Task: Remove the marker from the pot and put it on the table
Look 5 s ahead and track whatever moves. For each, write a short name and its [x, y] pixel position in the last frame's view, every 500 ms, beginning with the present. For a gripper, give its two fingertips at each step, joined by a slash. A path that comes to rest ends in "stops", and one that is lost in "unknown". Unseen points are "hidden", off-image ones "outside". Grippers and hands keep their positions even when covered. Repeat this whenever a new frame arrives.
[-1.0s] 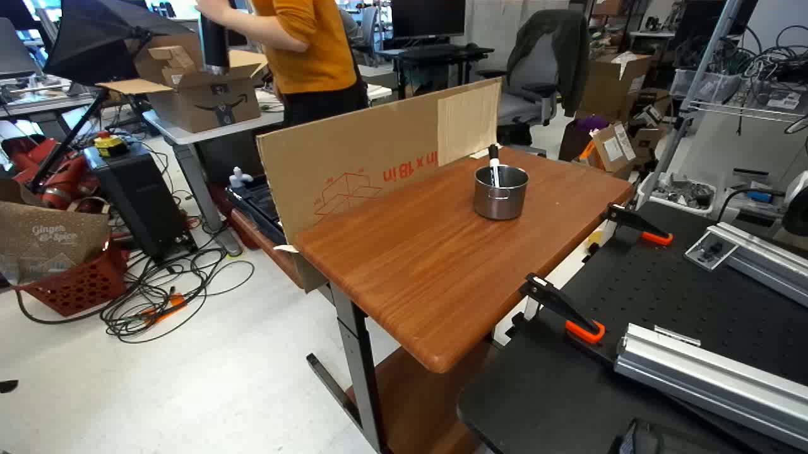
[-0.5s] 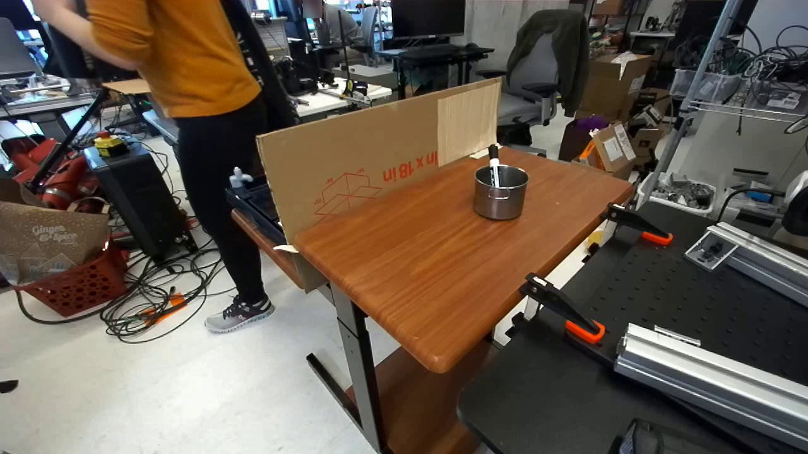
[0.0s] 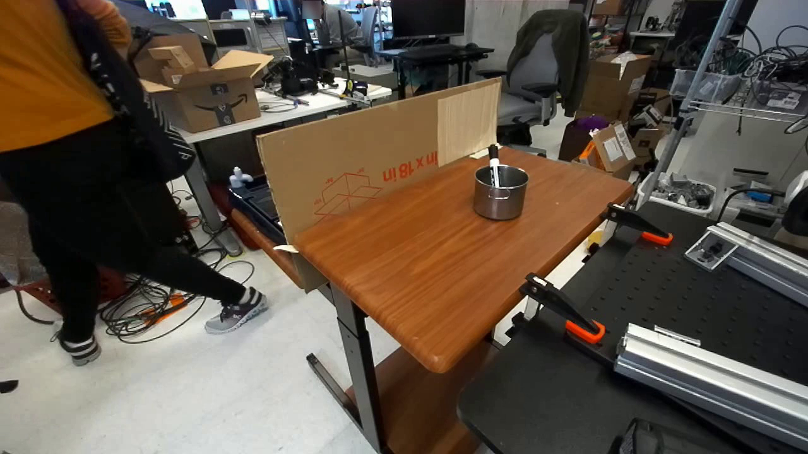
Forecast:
white marker with black cap: [496, 178] [496, 178] [496, 178] [496, 178] [496, 178] [496, 177] [494, 175] [493, 172] [480, 129] [479, 124] [504, 206]
gripper: outside outside [581, 52]/[523, 46] [542, 101]/[490, 97] [535, 131]/[488, 130] [524, 150]/[478, 152] [507, 156]/[485, 157] [497, 153]/[488, 153] [486, 101]/[476, 101] [480, 93]/[468, 92] [504, 181]/[493, 183]

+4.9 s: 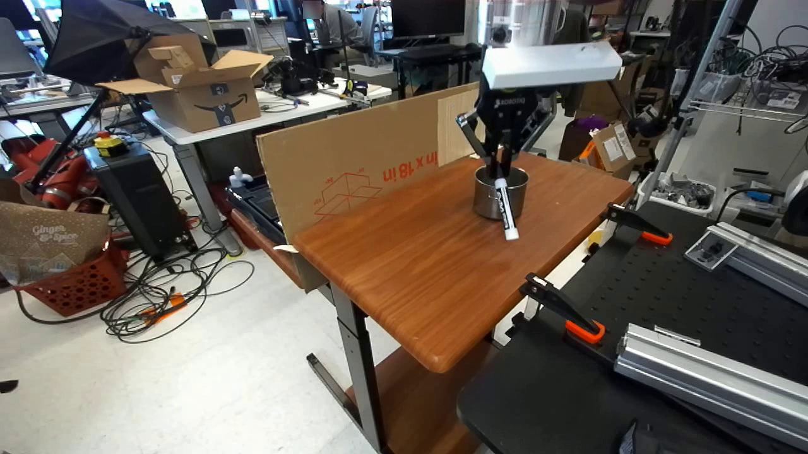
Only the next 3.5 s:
white marker with black cap: [505, 202] [497, 230] [484, 239] [469, 245] [463, 249] stops
gripper: [503, 173]/[492, 174] [493, 204]/[482, 206] [477, 215]/[467, 218] [462, 223]/[452, 226] [462, 229]/[441, 235] [472, 217]/[425, 231] [463, 205]/[413, 218] [460, 171]/[405, 181]

